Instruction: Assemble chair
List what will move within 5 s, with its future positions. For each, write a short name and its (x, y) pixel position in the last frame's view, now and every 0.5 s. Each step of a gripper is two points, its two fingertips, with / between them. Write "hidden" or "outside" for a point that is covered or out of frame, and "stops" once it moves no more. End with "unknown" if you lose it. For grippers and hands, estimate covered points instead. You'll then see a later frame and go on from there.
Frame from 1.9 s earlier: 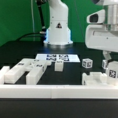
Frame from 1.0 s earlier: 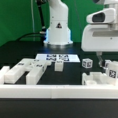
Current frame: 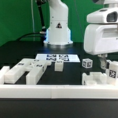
gripper: (107, 68)/outside (111, 67)/outside (110, 66)/outside (111, 66)/outside (110, 65)/outside (105, 65)/outside (105, 67)/outside (106, 68)/outside (108, 68)/outside (110, 67)/outside (110, 67)/outside

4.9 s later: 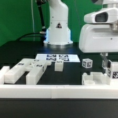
white chair leg: (114, 74) (110, 73) (108, 73) stops
white chair seat: (100, 82) (97, 81) (96, 81) stops
gripper: (110, 67)/outside (107, 66)/(117, 67) (101, 66)/(116, 68) (94, 56)/(117, 58) (87, 52)/(109, 53) (76, 52)/(96, 54) (60, 54)/(80, 55) (51, 56)/(70, 57) (50, 57)/(68, 58) (48, 57)/(66, 58) (49, 58)/(66, 59)

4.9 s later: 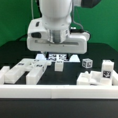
white chair leg: (59, 65) (59, 65) (59, 65) (59, 65) (59, 65) (59, 65) (61, 60) (65, 53) (71, 52) (79, 53) (84, 56)
gripper: (49, 57)/(66, 58) (51, 59)/(68, 60) (51, 61)/(68, 62) (51, 64)/(68, 64) (51, 65)/(68, 65) (55, 65)/(63, 66) (56, 62)/(64, 62) (64, 48)/(72, 49) (65, 51)/(73, 52) (77, 48)/(86, 49) (80, 50)/(89, 51)

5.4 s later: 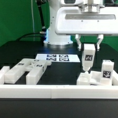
white chair leg: (107, 72) (107, 72) (107, 72) (107, 72) (107, 72) (107, 71) (108, 71) (106, 71) (103, 71) (101, 70) (101, 70)
white chair leg: (88, 57) (87, 60) (86, 64) (86, 66) (86, 68) (87, 68) (87, 68) (85, 69) (83, 69) (81, 70) (81, 70)
white chair seat: (95, 81) (95, 81) (95, 81) (95, 81) (95, 81) (95, 81) (95, 81) (94, 81) (90, 80) (88, 80) (88, 80)
gripper: (84, 50)/(94, 50) (82, 53)/(92, 54) (81, 56)/(91, 57) (82, 58)/(92, 59) (82, 60)/(92, 61) (82, 60)/(92, 61) (82, 61)/(92, 61) (80, 61)/(89, 61) (77, 61)/(87, 62) (76, 62)/(86, 62) (72, 63)/(89, 63)

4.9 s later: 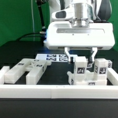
white chair leg: (101, 70) (101, 70) (101, 70) (101, 70) (101, 70) (101, 70) (101, 70) (101, 70) (101, 70) (104, 69) (110, 70)
white chair leg: (81, 70) (81, 70) (81, 70) (81, 70) (81, 70) (81, 70) (81, 70) (81, 70) (81, 70) (84, 70) (88, 70)
white chair seat: (88, 80) (88, 80) (88, 80) (88, 80) (88, 80) (88, 80) (88, 80) (88, 80) (88, 80) (90, 80) (96, 80)
gripper: (75, 63)/(86, 63) (70, 63)/(92, 63) (69, 55)/(91, 56) (70, 55)/(92, 55) (71, 58)/(93, 57) (71, 60)/(93, 58) (70, 62)/(92, 61) (76, 62)/(86, 62) (76, 62)/(86, 62) (80, 62)/(89, 63) (86, 61)/(94, 64)

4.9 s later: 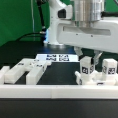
white chair leg: (110, 70) (114, 72) (114, 72) (114, 72) (114, 72) (114, 72) (114, 72) (114, 72) (114, 72) (113, 72) (114, 73)
white chair leg: (87, 70) (91, 70) (92, 70) (93, 70) (93, 70) (93, 70) (93, 70) (92, 70) (91, 71) stops
white chair seat: (96, 80) (100, 81) (100, 81) (100, 81) (100, 81) (100, 81) (100, 81) (100, 81) (99, 81) (98, 82) (99, 82)
gripper: (84, 61)/(93, 63) (89, 61)/(94, 64) (94, 61)/(96, 64) (93, 60)/(98, 66) (88, 60)/(103, 66) (84, 61)/(106, 65) (82, 63)/(105, 64) (88, 63)/(98, 63) (87, 63)/(97, 64) (87, 64)/(96, 65) (89, 64)/(95, 66)

